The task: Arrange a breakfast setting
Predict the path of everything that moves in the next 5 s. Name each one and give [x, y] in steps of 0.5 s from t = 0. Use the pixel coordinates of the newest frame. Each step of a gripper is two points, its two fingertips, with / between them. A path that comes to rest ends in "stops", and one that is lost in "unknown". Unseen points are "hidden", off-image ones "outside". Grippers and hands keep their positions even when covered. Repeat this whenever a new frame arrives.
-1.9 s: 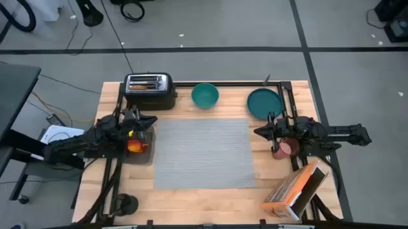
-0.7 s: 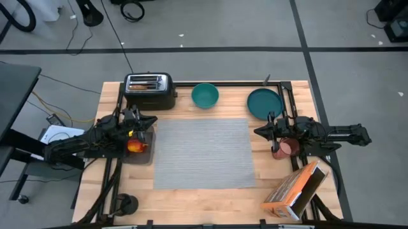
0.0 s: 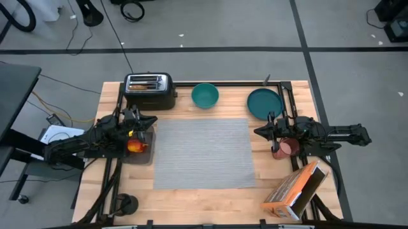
teal plate: [265, 104] [265, 104] [265, 104] [265, 104] [265, 104] [265, 104] [265, 104] [265, 104] [266, 104] [264, 103] [232, 116]
robot's left gripper: [157, 118]/[157, 119] [157, 118]/[157, 119] [157, 118]/[157, 119] [157, 118]/[157, 119] [157, 118]/[157, 119] [157, 118]/[157, 119] [157, 118]/[157, 119] [156, 116]/[157, 117] [153, 112]/[152, 112] [146, 104]/[146, 104] [154, 102]/[153, 106]
robot's right gripper: [253, 130]/[253, 130] [253, 131]/[253, 130] [253, 131]/[253, 130] [253, 130]/[253, 129] [270, 102]/[270, 101] [267, 93]/[267, 93] [247, 105]/[251, 103] [248, 112]/[254, 109] [249, 114]/[253, 112] [252, 110]/[252, 110] [233, 130]/[233, 129]

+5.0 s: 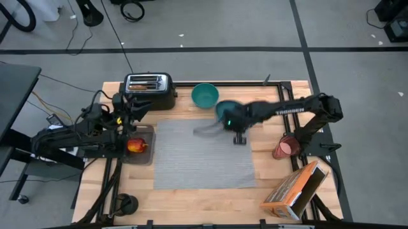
teal plate: [232, 116] [187, 151] [178, 168] stops
green bowl: [205, 95] [205, 95] [205, 95] [205, 95] [205, 95] [205, 95] [206, 95] [203, 111] [203, 127] [202, 131] [202, 132]
robot's left gripper: [154, 102]/[153, 106] [157, 115]/[155, 118] [156, 114]/[153, 118] [156, 116]/[153, 120] [159, 111]/[157, 116] [161, 107]/[161, 112] [160, 96]/[159, 101] [156, 96]/[155, 100] [155, 104]/[153, 108] stops
robot's right gripper: [233, 130]/[233, 129] [202, 163]/[202, 163] [196, 175]/[196, 175] [197, 173]/[194, 170] [199, 139]/[198, 131] [202, 111]/[203, 104] [204, 111]/[204, 108] [203, 122]/[203, 122] [206, 146]/[206, 146] [204, 146]/[204, 146] [204, 148]/[203, 142]

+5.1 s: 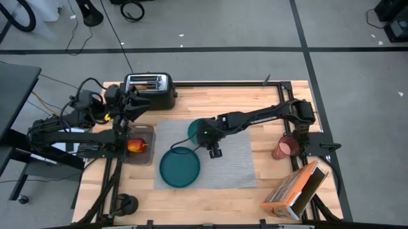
orange cereal box: [295, 192] [295, 192] [295, 192] [295, 192] [295, 192] [295, 192] [296, 194] [292, 202] [277, 191] [261, 174] [244, 157]
robot's left gripper: [153, 102]/[151, 107] [160, 114]/[157, 120] [171, 127]/[167, 133] [179, 129]/[177, 134] [180, 124]/[178, 129] [181, 124]/[179, 130] [182, 128]/[182, 133] [183, 128]/[182, 132] [192, 135]/[191, 139] [199, 140]/[201, 151] [200, 153]/[204, 166]
robot's right gripper: [204, 147]/[202, 141] [217, 142]/[217, 135] [246, 127]/[245, 119] [296, 166]/[283, 156] [310, 188]/[296, 178] [303, 193]/[294, 185] [296, 194]/[295, 194] [297, 194]/[297, 194] [264, 168]/[264, 168] [236, 153]/[236, 153] [232, 145]/[232, 145]

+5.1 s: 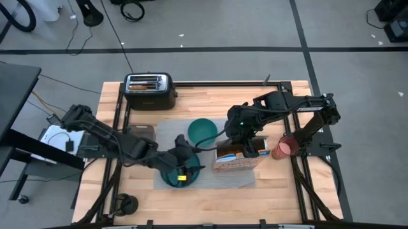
orange cereal box: [241, 154] [241, 154] [243, 155] [245, 154] [243, 153] [239, 151] [236, 149] [232, 147] [221, 138] [208, 124] [199, 114]
robot's left gripper: [202, 151]/[206, 166] [213, 152]/[217, 168] [218, 149]/[221, 166] [218, 148]/[221, 166] [219, 150]/[221, 168] [220, 144]/[224, 160] [220, 148]/[222, 157] [214, 143]/[216, 152] [207, 135]/[208, 143] [187, 118]/[187, 127] [179, 114]/[179, 123]
robot's right gripper: [232, 145]/[232, 145] [231, 143]/[231, 143] [233, 145]/[233, 145] [232, 148]/[232, 148] [231, 145]/[231, 145] [228, 144]/[228, 144] [238, 133]/[238, 125] [261, 155]/[260, 145] [268, 152]/[267, 142] [254, 156]/[253, 142] [247, 137]/[243, 115]

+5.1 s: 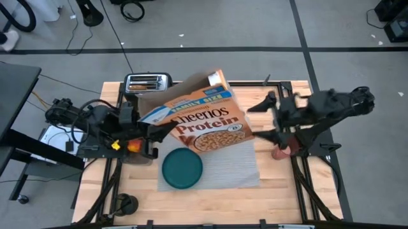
orange cereal box: [197, 113] [192, 101] [189, 96] [194, 90] [206, 79] [216, 80] [226, 99] [237, 118] [238, 125] stops
robot's left gripper: [177, 112]/[176, 121] [164, 101]/[163, 111] [166, 102]/[166, 112] [173, 98]/[173, 107] [172, 95]/[171, 115] [177, 117]/[178, 134] [171, 137]/[178, 145] [166, 138]/[175, 145] [166, 137]/[175, 143] [167, 132]/[176, 139] [165, 132]/[175, 139]
robot's right gripper: [251, 132]/[247, 110] [251, 130]/[247, 109] [243, 124]/[234, 102] [238, 112]/[233, 96] [250, 105]/[245, 89] [262, 105]/[258, 88] [263, 116]/[261, 102] [261, 123]/[260, 111] [260, 127]/[260, 116] [258, 129]/[258, 117] [257, 127]/[257, 116]

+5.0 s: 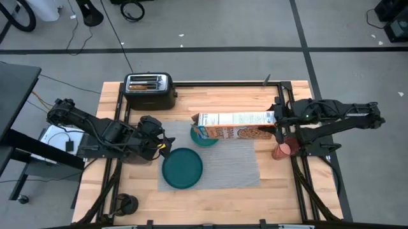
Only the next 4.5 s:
orange cereal box: [236, 125] [236, 125] [237, 124] [239, 122] [240, 123] [241, 121] [242, 121] [243, 121] [247, 121] [251, 120]
robot's left gripper: [165, 132]/[175, 139] [165, 133]/[175, 140] [165, 133]/[175, 140] [165, 133]/[175, 139] [166, 133]/[175, 139] [166, 133]/[175, 139] [167, 133]/[176, 140] [168, 134]/[177, 140] [172, 130]/[181, 136] [179, 108]/[184, 115]
robot's right gripper: [257, 127]/[257, 116] [256, 127]/[256, 116] [258, 126]/[258, 115] [261, 123]/[260, 112] [261, 124]/[260, 113] [261, 123]/[260, 112] [263, 123]/[262, 111] [264, 122]/[264, 111] [266, 123]/[266, 112] [274, 122]/[274, 111]

